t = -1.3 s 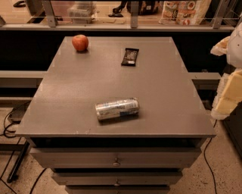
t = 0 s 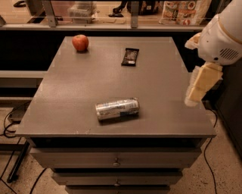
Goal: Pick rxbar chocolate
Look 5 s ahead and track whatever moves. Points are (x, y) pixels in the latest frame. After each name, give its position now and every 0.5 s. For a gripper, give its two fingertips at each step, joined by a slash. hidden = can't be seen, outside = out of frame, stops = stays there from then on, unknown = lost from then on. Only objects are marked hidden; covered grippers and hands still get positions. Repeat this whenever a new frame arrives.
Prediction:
robot gripper: (189, 103)/(186, 46) (176, 97)/(177, 43) (163, 92)/(168, 40) (148, 85)/(157, 37) (136, 78)/(146, 35) (127, 74)/(139, 34) (124, 70)/(137, 34) (123, 67)/(138, 34) (121, 68)/(139, 38) (116, 67)/(136, 43) (114, 66)/(133, 47)

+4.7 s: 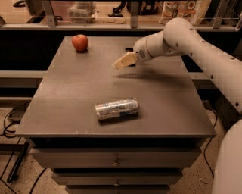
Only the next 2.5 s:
black chocolate rxbar: (130, 57) (130, 57) (130, 57) (129, 58) (129, 57) (125, 32)
robot gripper: (115, 67)/(135, 44) (114, 66)/(133, 48) (118, 62)/(127, 52) (120, 60)/(123, 54) (120, 60)/(123, 54) (119, 33)/(122, 27)

